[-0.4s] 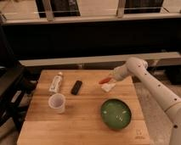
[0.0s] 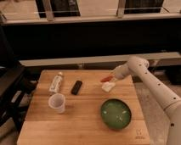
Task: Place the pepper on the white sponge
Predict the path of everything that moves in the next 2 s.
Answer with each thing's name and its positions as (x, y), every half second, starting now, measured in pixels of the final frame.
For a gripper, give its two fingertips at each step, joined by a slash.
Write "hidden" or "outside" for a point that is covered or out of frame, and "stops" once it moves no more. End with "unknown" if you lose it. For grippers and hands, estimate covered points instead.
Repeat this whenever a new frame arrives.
red chili pepper: (107, 79) (106, 81) (105, 82) stops
robot's right gripper: (110, 79)/(109, 78) (110, 80)/(110, 78) (109, 84)/(108, 79) (111, 89)/(107, 75) (111, 90)/(107, 75)

